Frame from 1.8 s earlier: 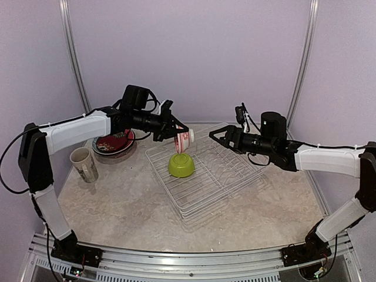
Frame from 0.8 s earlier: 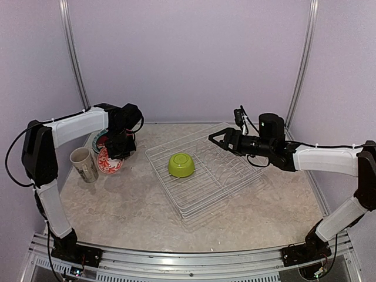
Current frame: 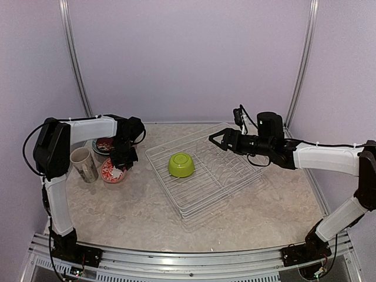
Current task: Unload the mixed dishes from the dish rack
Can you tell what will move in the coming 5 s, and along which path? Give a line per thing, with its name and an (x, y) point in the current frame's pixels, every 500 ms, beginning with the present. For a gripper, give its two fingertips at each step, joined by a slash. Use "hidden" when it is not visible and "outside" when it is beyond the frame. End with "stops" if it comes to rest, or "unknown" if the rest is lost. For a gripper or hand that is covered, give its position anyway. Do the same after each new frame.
robot's left gripper: (123, 170)/(126, 169) (117, 169)/(130, 166) (109, 148)/(128, 139) (109, 132)/(127, 119) (114, 135)/(133, 123) (115, 136)/(134, 124) stops
robot's right gripper: (209, 139)/(221, 143) (202, 140)/(216, 142) (183, 151)/(202, 147) (175, 166)/(194, 155) (177, 172)/(196, 160) (175, 177)/(189, 157) (176, 176)/(188, 155) (185, 171)/(198, 151) (179, 170)/(191, 150) (180, 173)/(190, 152) (183, 171)/(191, 150)

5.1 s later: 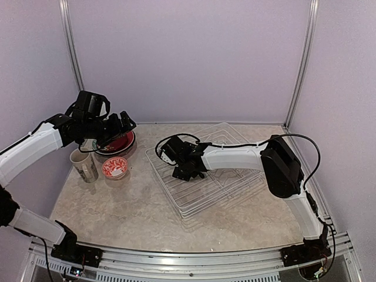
lime green bowl: hidden hidden hidden hidden (190, 154) (187, 153) (186, 153) (182, 154) (180, 156) (182, 154) (187, 157)
robot's left gripper: (116, 137)/(135, 125) (117, 138)/(136, 126) (117, 138)/(136, 126) (117, 138)/(136, 126) (117, 138)/(136, 126) (118, 138)/(137, 126) (120, 139)/(139, 126) (121, 139)/(139, 127) (121, 139)/(140, 127) (124, 138)/(142, 125) (146, 137)/(164, 126)
robot's right gripper: (183, 171)/(191, 149) (187, 167)/(196, 146) (187, 160)/(197, 139) (189, 158)/(198, 140) (191, 153)/(199, 140) (191, 151)/(197, 142) (192, 158)/(196, 147) (188, 151)/(190, 145) (186, 147)/(186, 146) (193, 144)/(193, 144) (201, 156)/(202, 156)

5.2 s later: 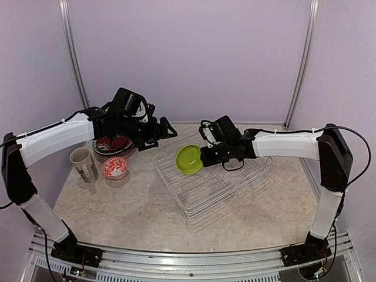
lime green bowl: (190, 159) (193, 154) (192, 156) (191, 156) (188, 153) (174, 142) (148, 135) (117, 141) (115, 150) (116, 157) (114, 164)
robot's left gripper: (158, 144)/(176, 135) (175, 147)/(195, 145) (175, 154)/(189, 157) (178, 151)/(183, 153) (177, 151)/(178, 151) (173, 147)/(173, 148) (133, 134)/(133, 134) (105, 151)/(105, 151) (106, 161)/(107, 161) (106, 165)/(108, 164) (102, 165)/(109, 161)
robot's right gripper: (203, 158)/(203, 158) (204, 156)/(205, 156) (203, 160)/(203, 160) (202, 160)/(202, 160) (200, 156)/(204, 157) (200, 134)/(213, 135) (208, 130)/(224, 130) stops

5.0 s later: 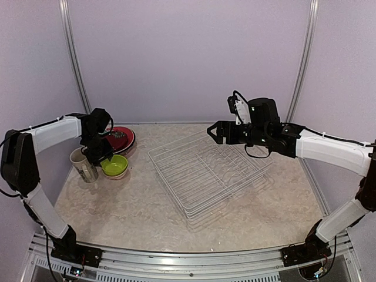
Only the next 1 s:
robot's left gripper: (101, 165)/(109, 160) (89, 137)/(109, 123) (66, 83)/(85, 68)
robot's right gripper: (209, 130)/(226, 130) (231, 118)/(254, 117) (273, 83)/(300, 85)

